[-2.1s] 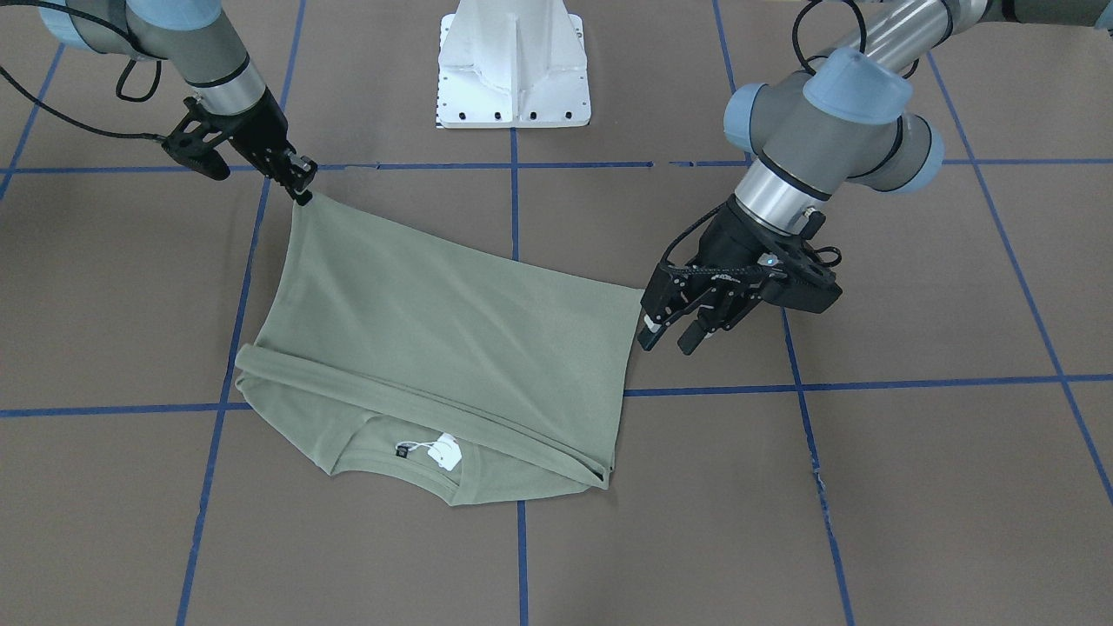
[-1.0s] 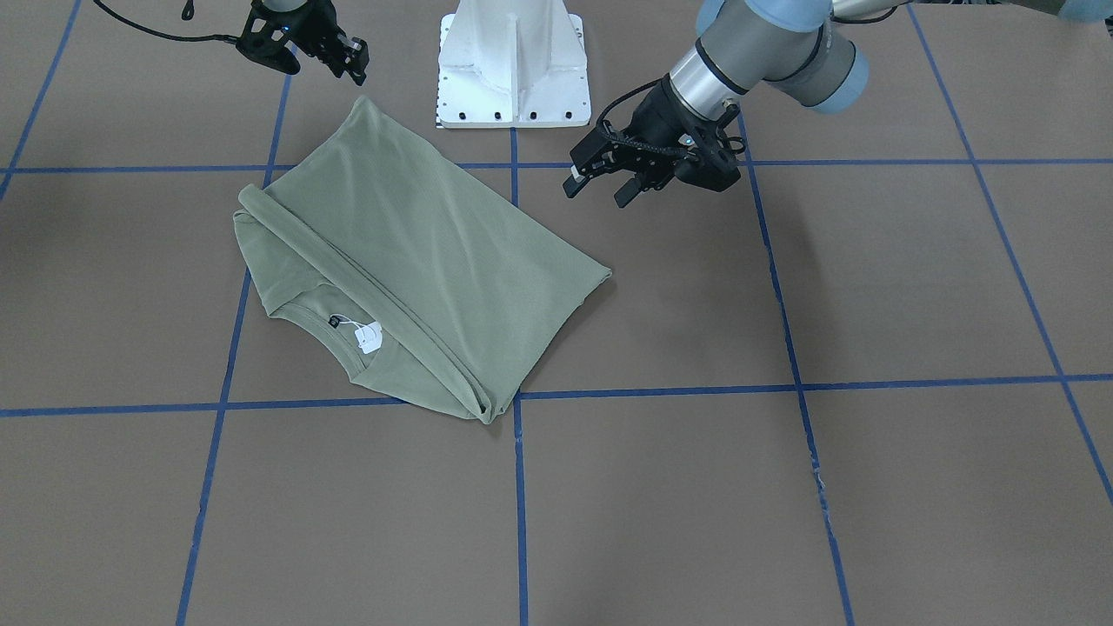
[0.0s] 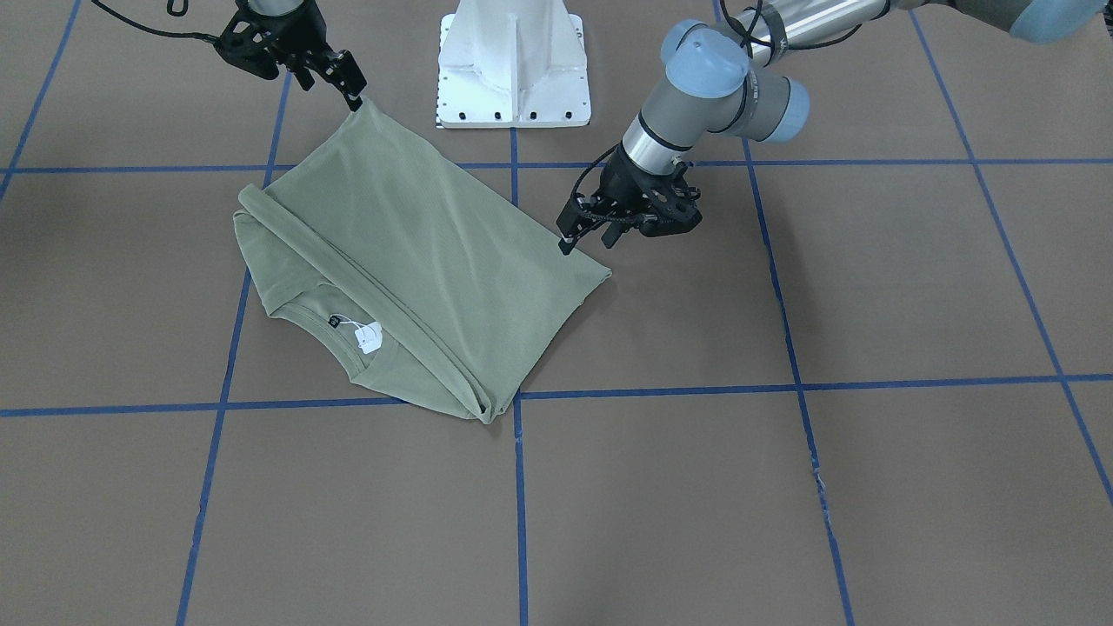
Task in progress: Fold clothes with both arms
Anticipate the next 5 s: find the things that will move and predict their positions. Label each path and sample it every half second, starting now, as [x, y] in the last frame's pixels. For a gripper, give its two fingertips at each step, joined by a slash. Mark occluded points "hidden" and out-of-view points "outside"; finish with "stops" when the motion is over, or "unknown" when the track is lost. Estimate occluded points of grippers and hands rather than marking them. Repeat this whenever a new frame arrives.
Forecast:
green T-shirt: [410, 270] [410, 270] [410, 270] [423, 277] [470, 306] [507, 332] [522, 351] [537, 371] stops
robot's left gripper: [604, 245]/[563, 250] [609, 265]/[574, 272] [613, 274]/[585, 281] [609, 286]/[607, 286] [675, 364]/[673, 364] [684, 489]/[682, 489] [679, 522]/[675, 522] [696, 460]/[659, 460] [728, 396]/[692, 391] [740, 380]/[705, 374] [746, 378]/[711, 373]
robot's right gripper: [357, 109]/[313, 90] [364, 131]/[321, 112] [363, 141]/[321, 121] [368, 141]/[326, 122] [373, 141]/[331, 123] [401, 153]/[360, 138] [412, 163]/[371, 149] [434, 176]/[390, 163] [465, 174]/[408, 169] [471, 184]/[415, 191] [477, 203]/[423, 215]

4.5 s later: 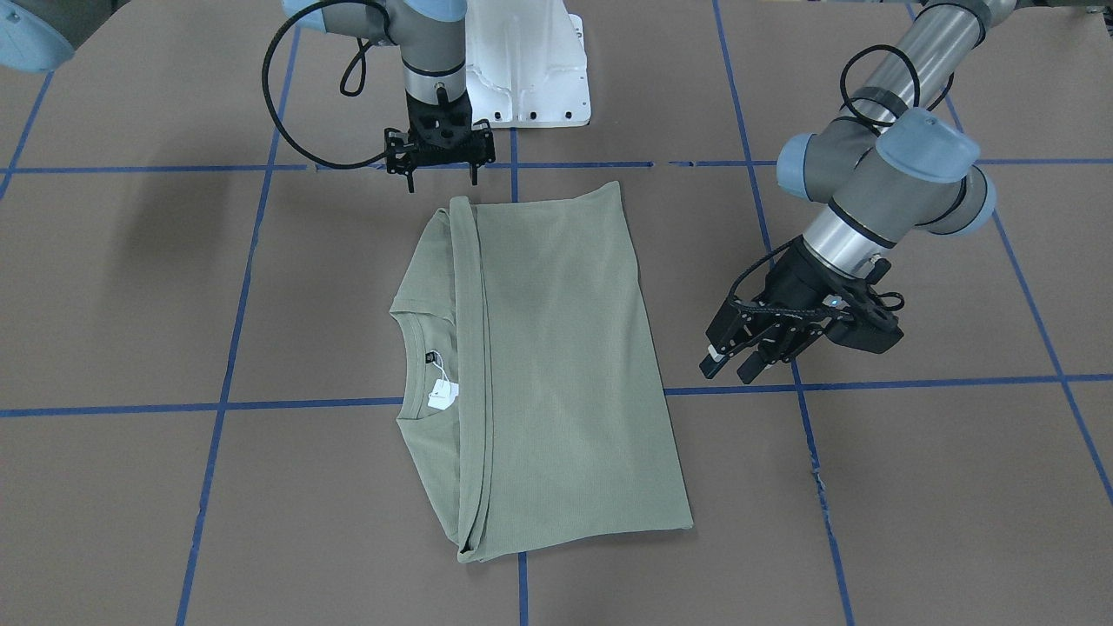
robot's left gripper: [740, 380]/[705, 374] [746, 378]/[712, 373] [753, 377]/[718, 372] [753, 375]/[719, 370] [749, 371]/[715, 366] [748, 369]/[714, 363] [752, 363]/[717, 357] stops
robot's right gripper: [470, 185]/[414, 193] [479, 204]/[425, 217] [479, 213]/[425, 224] [464, 214]/[410, 225] [396, 201]/[340, 212] [418, 199]/[361, 210] [466, 227]/[410, 240] [472, 240]/[418, 252] [477, 241]/[429, 252] [458, 244]/[448, 246] [426, 241]/[424, 241]

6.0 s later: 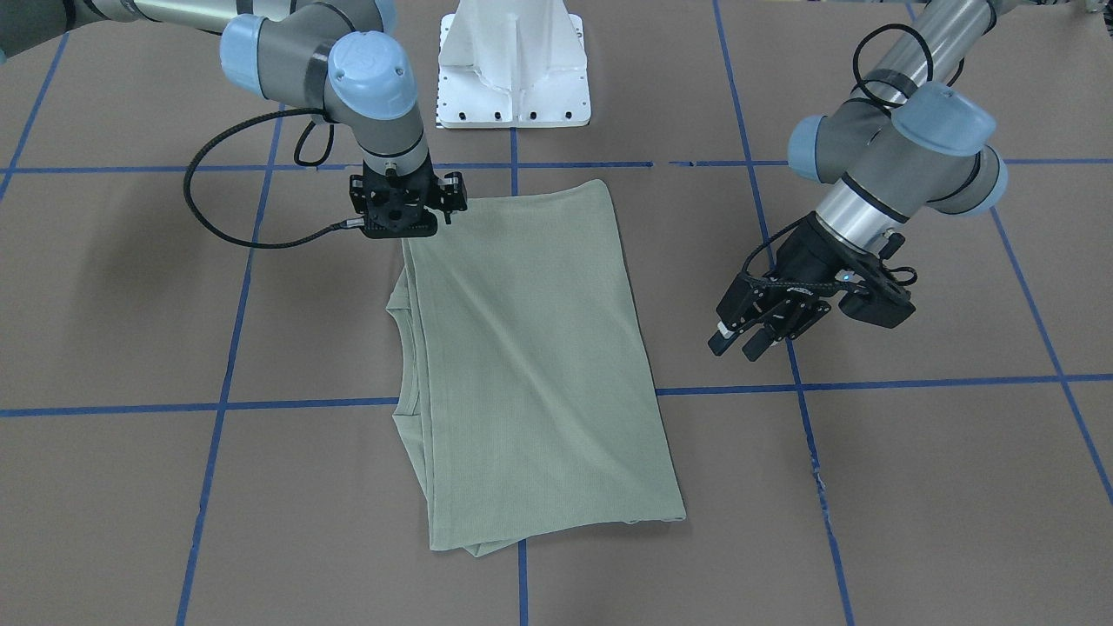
robot's left gripper: [745, 357]/[713, 352] [746, 358]/[714, 352] [746, 357]/[713, 351] [745, 356]/[713, 350] [746, 356]/[713, 350] [746, 356]/[714, 350] [745, 355]/[713, 348] [747, 354]/[715, 347] [745, 350]/[714, 344] [698, 277]/[674, 275] [645, 209]/[624, 211]
robot's right gripper: [445, 221]/[393, 222] [457, 229]/[405, 213] [455, 225]/[409, 206] [455, 225]/[412, 206] [455, 228]/[412, 209] [453, 232]/[411, 213] [449, 233]/[419, 220] [439, 224]/[436, 222] [445, 216]/[442, 215] [446, 207]/[443, 206] [445, 195]/[442, 194]

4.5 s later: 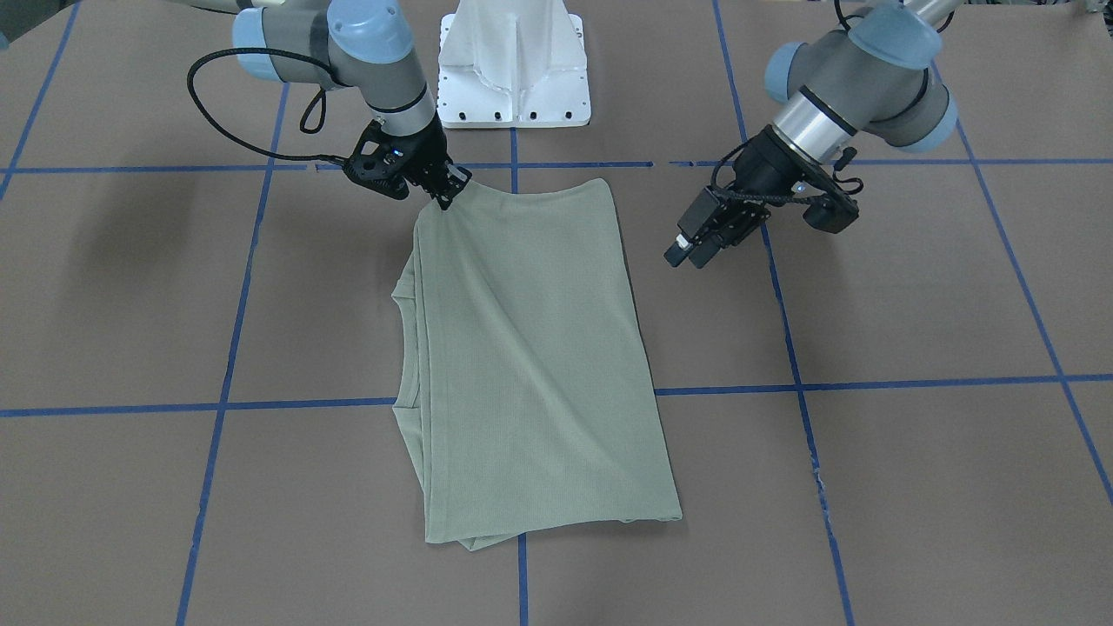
green T-shirt: [530, 367] [529, 362] [527, 358] [525, 353] [525, 353] [525, 353] [524, 347] [522, 339] [519, 325] [517, 319] [518, 338]
robot's left gripper: [694, 269]/[670, 267] [643, 208]/[622, 210] [625, 191]/[602, 196] [612, 174]/[590, 178] [610, 177]/[594, 181] [604, 181]/[600, 182] [598, 169]/[596, 169] [582, 124]/[581, 124] [574, 88]/[573, 88] [582, 173]/[580, 173] [612, 262]/[611, 262]
robot's right gripper: [446, 206]/[443, 205] [445, 195]/[442, 194] [444, 193]/[441, 192] [444, 191]/[441, 190] [445, 191]/[442, 189] [445, 190]/[442, 189] [447, 188]/[444, 187] [451, 156]/[449, 154] [446, 157]/[444, 156] [433, 209]/[431, 208] [437, 284]/[435, 281]

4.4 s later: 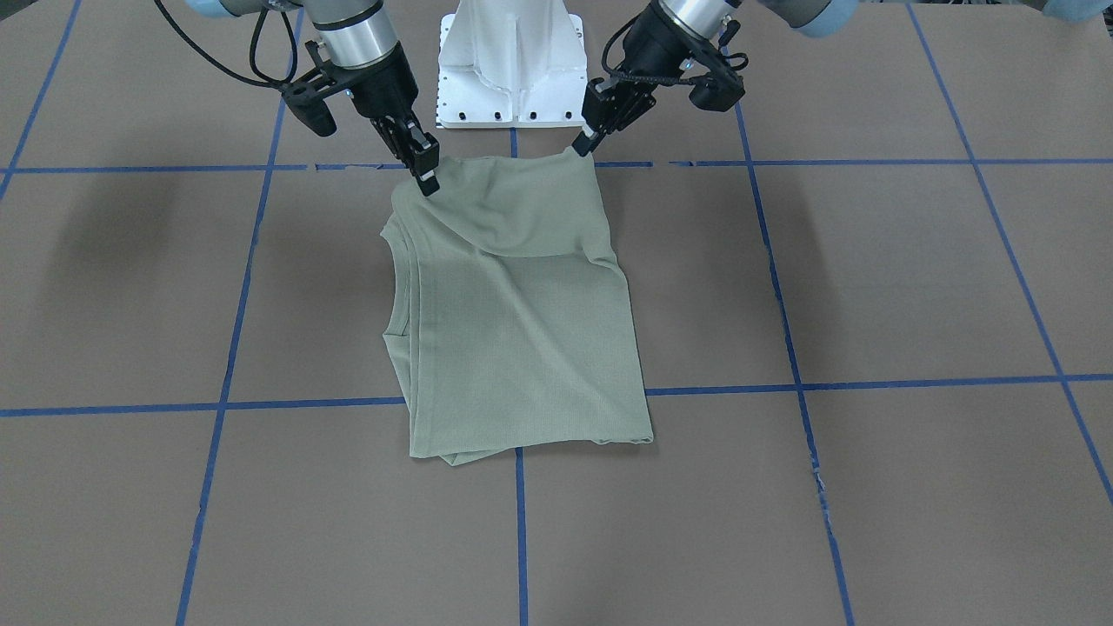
green T-shirt: [517, 315] [518, 334] [519, 354] [520, 364] [519, 365] stops
robot's left gripper: [580, 151]/[579, 151] [607, 245]/[606, 246] [621, 315]/[620, 315] [643, 403]/[641, 404] [699, 448]/[662, 456] [753, 425]/[703, 426] [802, 387]/[749, 376] [839, 382]/[787, 372] [845, 381]/[794, 371] stops
robot's right gripper: [433, 193]/[431, 192] [433, 269]/[431, 267] [449, 334]/[447, 332] [438, 387]/[434, 384] [390, 458]/[345, 442] [299, 480]/[237, 461] [304, 442]/[244, 429] [406, 372]/[389, 369] [462, 362]/[462, 362] [471, 383]/[471, 383] [430, 447]/[430, 447]

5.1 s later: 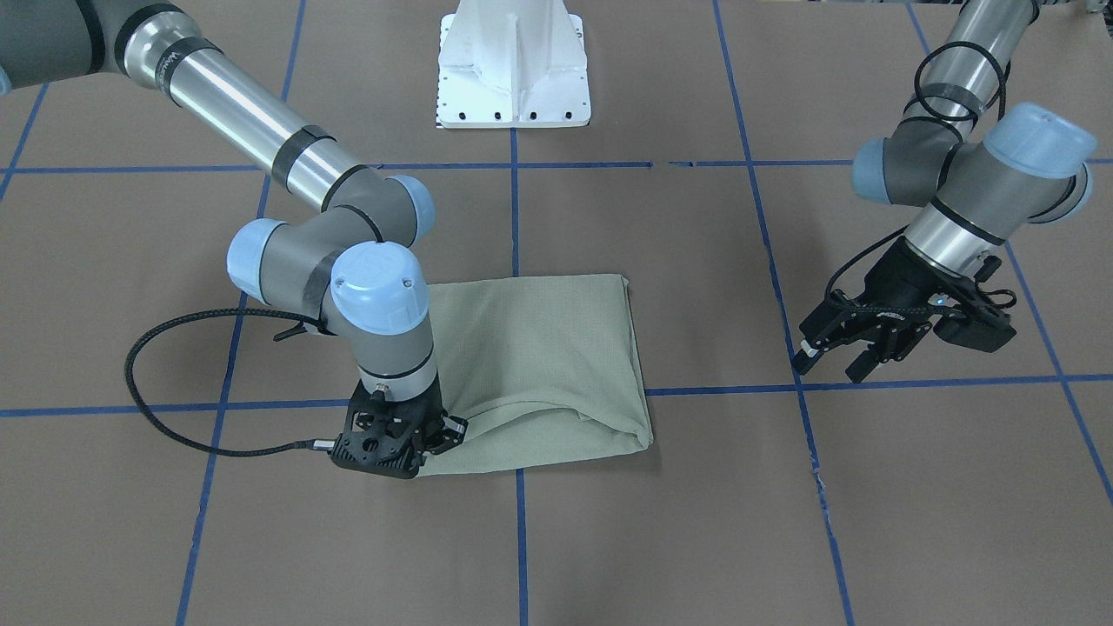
robot's left gripper: [848, 380]/[797, 371] [867, 380]/[814, 369] [971, 379]/[907, 359] [1109, 347]/[1036, 322] outside outside outside outside outside outside outside
robot's right gripper: [421, 461]/[421, 461] [342, 501]/[342, 501] [123, 506]/[123, 506] outside outside outside outside outside outside stops

